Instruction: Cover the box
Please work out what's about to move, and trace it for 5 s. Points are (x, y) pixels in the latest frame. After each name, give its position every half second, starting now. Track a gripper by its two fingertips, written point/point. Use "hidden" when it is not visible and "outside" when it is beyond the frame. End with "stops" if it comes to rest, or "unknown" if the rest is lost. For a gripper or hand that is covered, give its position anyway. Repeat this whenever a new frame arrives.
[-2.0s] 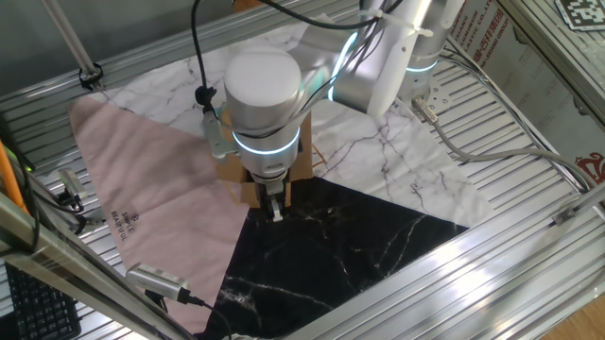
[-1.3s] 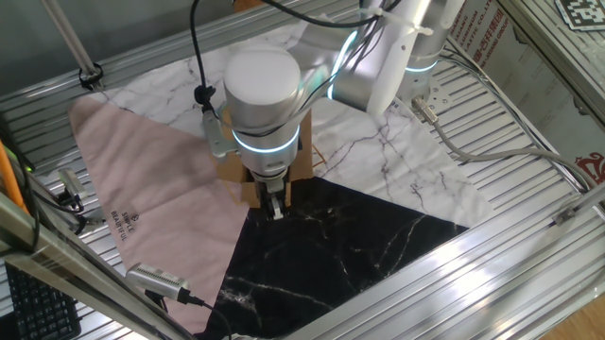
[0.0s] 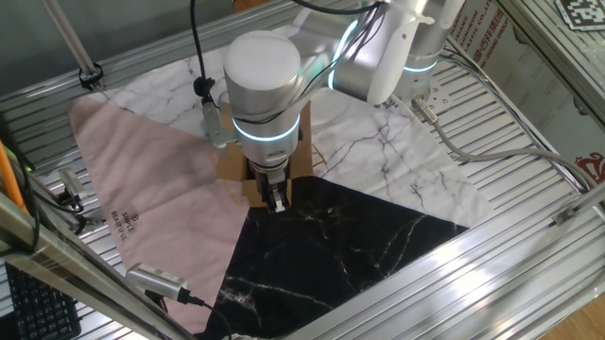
gripper: (273, 205)/(273, 205) (273, 204)/(273, 204) (274, 200)/(274, 200) (276, 194)/(276, 194) (278, 188)/(278, 188) (279, 181)/(279, 181) (279, 175)/(279, 175) (277, 170)/(277, 170) stops

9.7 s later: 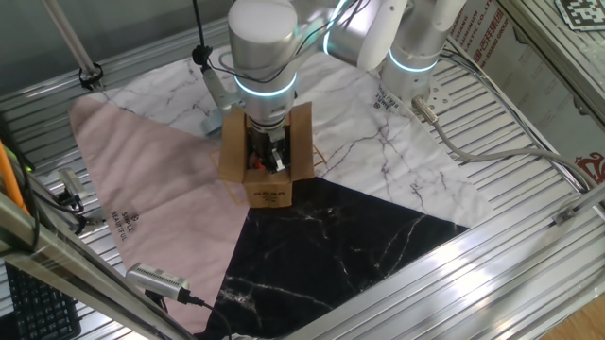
gripper: (270, 170)/(270, 170) (270, 171)/(270, 171) (270, 171)/(270, 171) (270, 172)/(270, 172) (270, 168)/(270, 168) (271, 158)/(271, 158) (265, 142)/(265, 142) stops

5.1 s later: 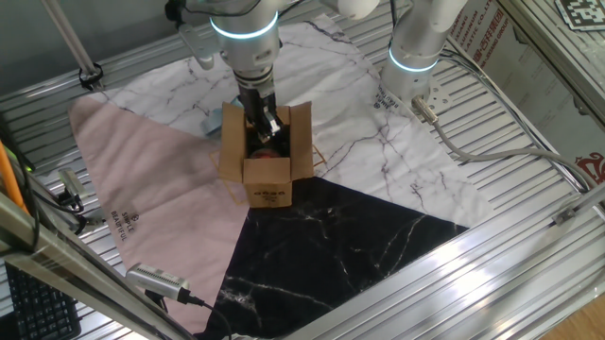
gripper: (265, 138)/(265, 138) (282, 135)/(282, 135) (315, 125)/(315, 125) (322, 136)/(322, 136) (323, 135)/(323, 135) (321, 138)/(321, 138) (317, 140)/(317, 140) (315, 142)/(315, 142) (311, 141)/(311, 141) (308, 133)/(308, 133) (301, 137)/(301, 137)

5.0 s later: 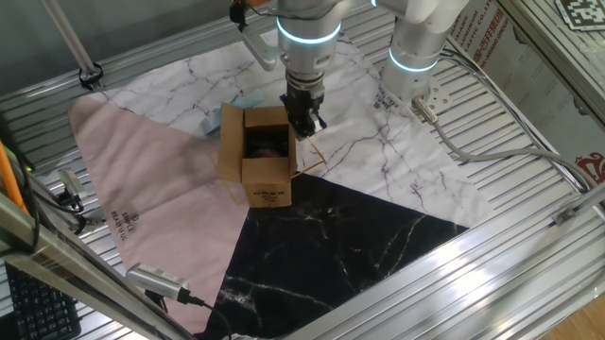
gripper: (301, 137)/(301, 137) (295, 136)/(295, 136) (290, 134)/(290, 134) (287, 134)/(287, 134) (284, 131)/(284, 131) (281, 134)/(281, 134) (276, 138)/(276, 138) (274, 142)/(274, 142) stops

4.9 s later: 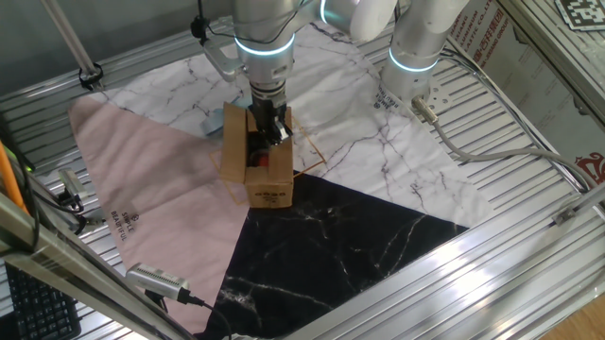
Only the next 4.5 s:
gripper: (271, 146)/(271, 146) (266, 142)/(266, 142) (258, 138)/(258, 138) (258, 135)/(258, 135) (257, 135)/(257, 135) (257, 135)/(257, 135) (257, 135)/(257, 135) (257, 135)/(257, 135) (243, 138)/(243, 138) (230, 142)/(230, 142)

